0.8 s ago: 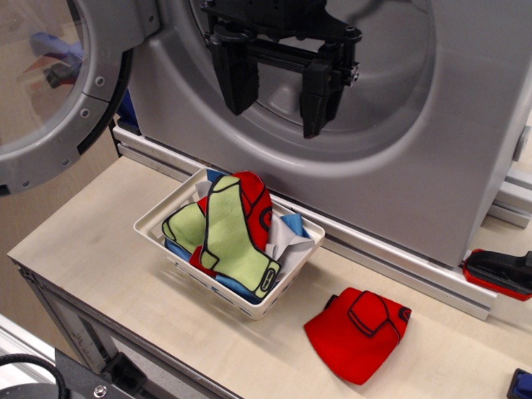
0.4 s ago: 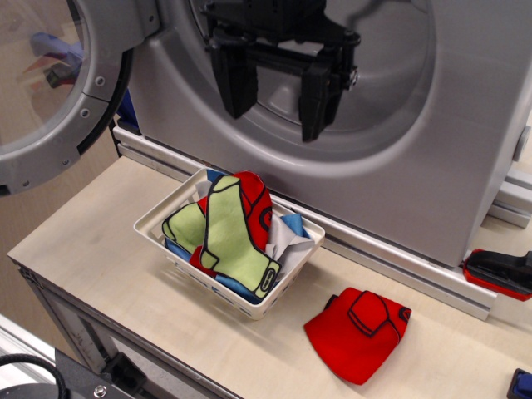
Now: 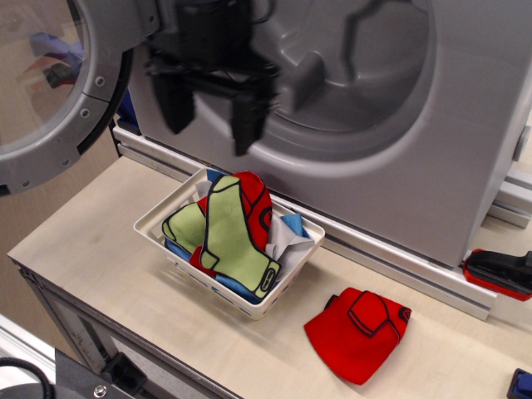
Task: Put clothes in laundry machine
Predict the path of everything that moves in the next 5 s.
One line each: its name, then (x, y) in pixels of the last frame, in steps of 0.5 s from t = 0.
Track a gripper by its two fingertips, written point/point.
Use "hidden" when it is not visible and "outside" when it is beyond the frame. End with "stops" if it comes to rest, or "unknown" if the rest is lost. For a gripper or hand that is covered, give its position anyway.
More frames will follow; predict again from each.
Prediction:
green sock: (234, 239) (234, 239) (234, 239) (234, 241) (222, 214) (219, 165) (262, 62) (309, 49) (335, 38) (332, 53) (301, 106)
red garment: (236, 220) (236, 220) (236, 220) (236, 222) (223, 194) (219, 143) (262, 46) (309, 34) (335, 24) (344, 44) (324, 97)
black gripper: (178, 131)/(243, 154) (146, 155)/(200, 176) (162, 199)/(210, 218) (184, 234)/(222, 251) (183, 221)/(207, 231) (188, 180)/(198, 184) (228, 85)/(238, 87) (279, 73)/(289, 76) (306, 59)/(315, 62) (293, 50)/(324, 58) (249, 53)/(304, 69)

